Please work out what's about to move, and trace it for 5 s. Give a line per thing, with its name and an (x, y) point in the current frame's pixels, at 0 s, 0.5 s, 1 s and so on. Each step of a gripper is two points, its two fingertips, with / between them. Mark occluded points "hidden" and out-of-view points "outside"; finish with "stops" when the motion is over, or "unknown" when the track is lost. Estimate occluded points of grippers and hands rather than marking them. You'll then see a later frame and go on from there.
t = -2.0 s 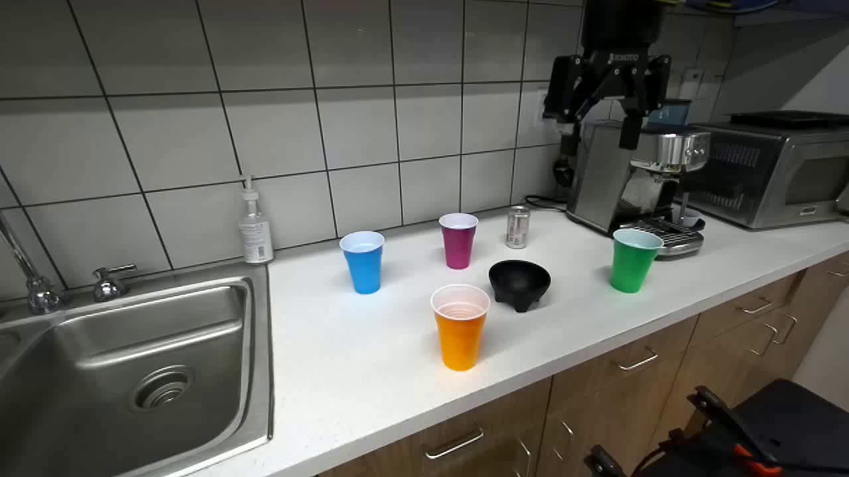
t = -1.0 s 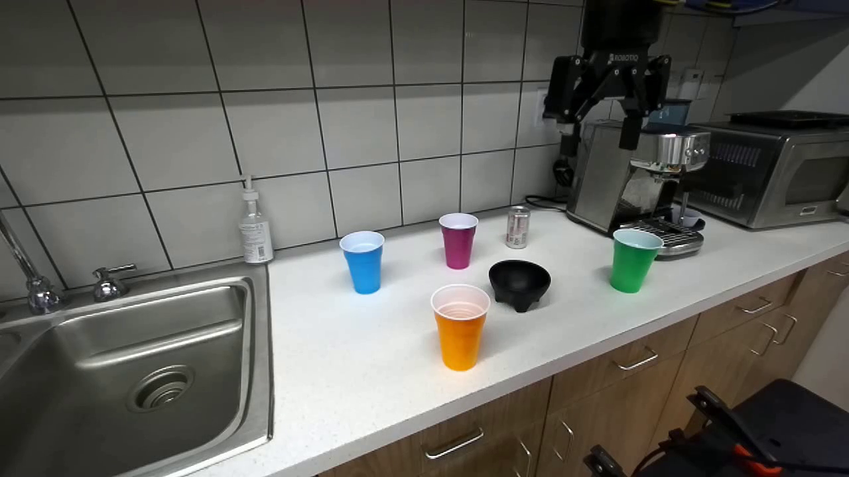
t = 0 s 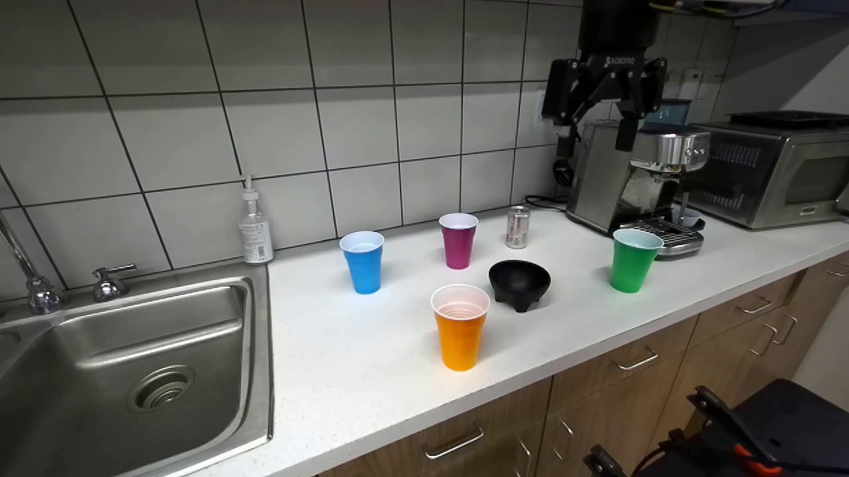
gripper: (620, 149)/(568, 157) (581, 165)/(533, 175) (542, 185)/(496, 196) (508, 197)/(464, 208) (473, 206)/(431, 215) (446, 213)/(406, 222) (424, 218)/(385, 226) (408, 227)/(369, 235) (404, 231)/(366, 239) (404, 237)/(367, 244) (398, 242)/(369, 248)

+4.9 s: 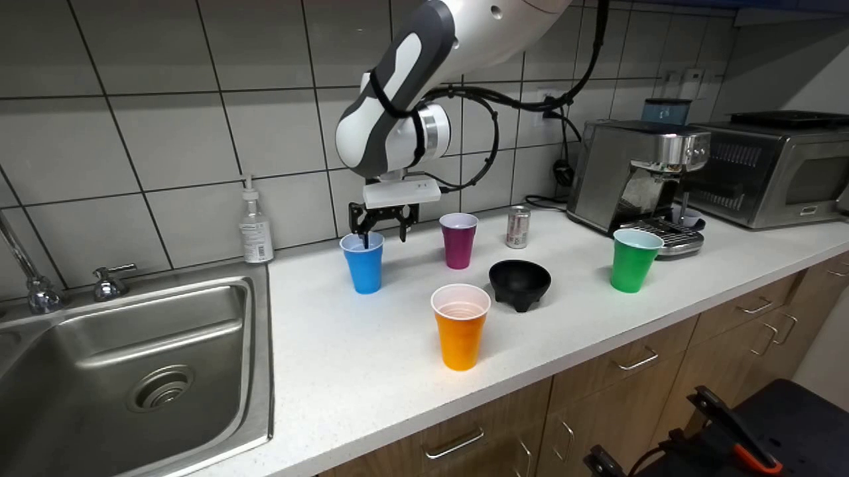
blue plastic cup: (363, 261) (363, 261) (363, 259) (363, 257) (369, 253) (382, 249) (396, 246) (404, 241) (410, 237) (410, 236) (417, 237)
gripper: (401, 240)/(367, 247) (389, 246)/(377, 249) (381, 246)/(379, 246) (381, 244)/(379, 244) (385, 240)/(383, 240) (401, 234)/(399, 235) (415, 232)/(413, 233) (426, 228)/(424, 228) (428, 219)/(426, 220) (428, 217)/(426, 217) (436, 220)/(434, 221)

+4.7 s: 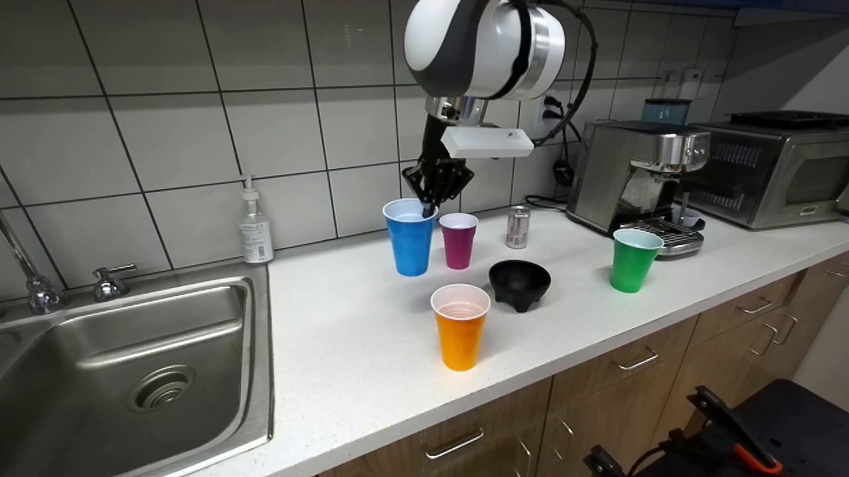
blue plastic cup: (410, 236) (421, 237) (431, 240) (444, 249) (453, 254) (460, 258) (465, 262) (457, 320) stops
gripper: (430, 219)/(428, 219) (440, 219)/(438, 220) (453, 221)/(452, 222) (466, 230)/(464, 230) (476, 236)/(474, 236) (483, 240)/(481, 241) (486, 241)/(484, 242) (495, 240)/(476, 246) (500, 224)/(461, 236) (492, 217)/(454, 227) (500, 212)/(462, 220)

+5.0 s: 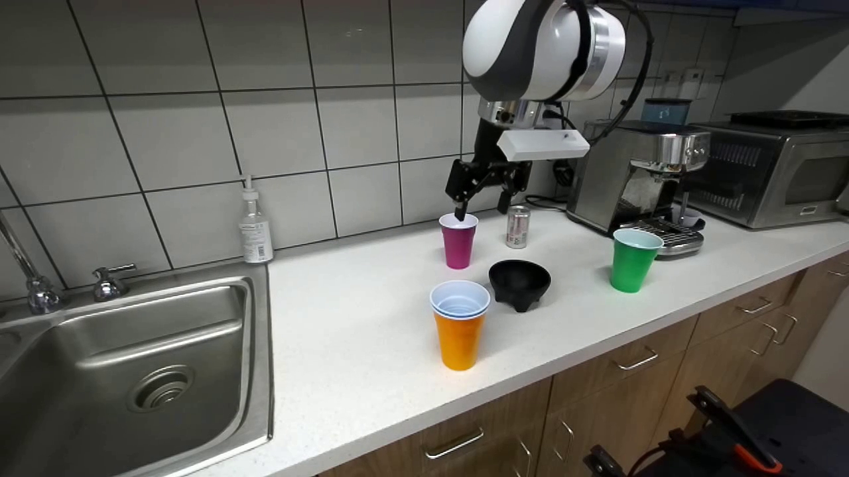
gripper: (500, 212)/(462, 220) (509, 204)/(472, 212) (499, 205)/(463, 212) (496, 204)/(460, 212) (491, 208)/(455, 216) (485, 214)/(451, 222) (478, 216)/(443, 225) (469, 215)/(434, 223) (463, 219)/(429, 227) (456, 224)/(427, 231) (446, 231)/(436, 233)

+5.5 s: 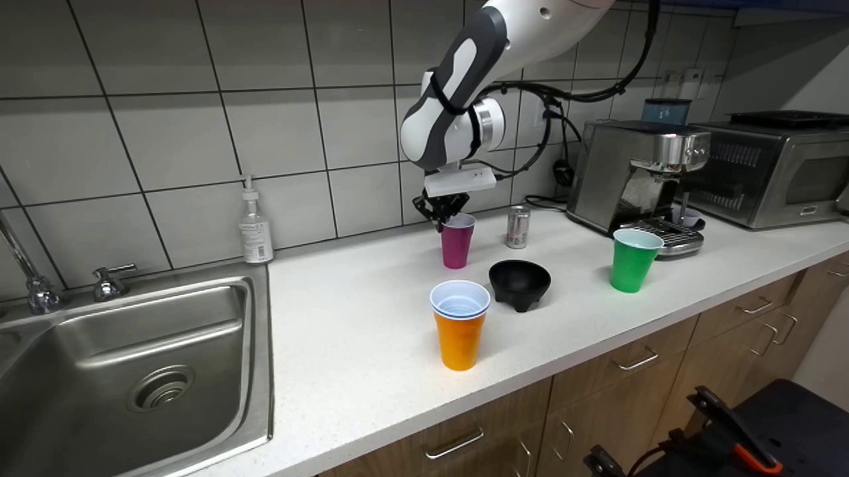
purple plastic cup: (456, 240) (446, 242) (436, 244) (425, 245) (413, 246) (402, 246) (387, 244) (381, 238) (383, 234) (392, 228) (401, 226)
gripper: (441, 231)/(440, 231) (434, 231)/(432, 232) (421, 233)/(419, 234) (409, 233)/(407, 234) (395, 235)/(393, 236) (385, 236)/(383, 237) (365, 233)/(363, 234) (357, 227)/(355, 227) (359, 223)/(357, 223) (368, 215)/(365, 216) (375, 212)/(372, 212)

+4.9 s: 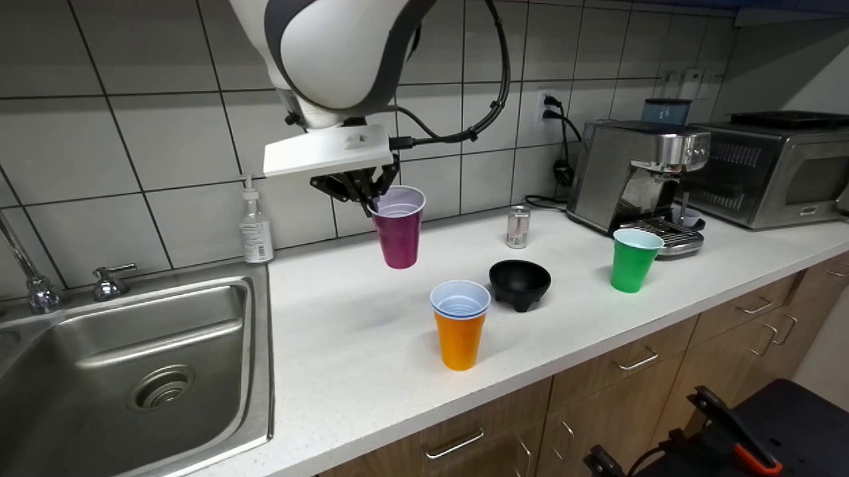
purple plastic cup: (398, 225) (417, 230) (435, 236) (451, 245) (460, 257) (462, 262) (463, 301) (460, 318) stops
gripper: (373, 212)/(370, 213) (392, 209)/(389, 210) (409, 218)/(406, 219) (424, 232)/(421, 233) (434, 242)/(431, 243) (434, 249)/(431, 250) (440, 246)/(429, 250) (457, 237)/(413, 250) (472, 225)/(416, 238) (494, 212)/(444, 222) (517, 204)/(472, 213)

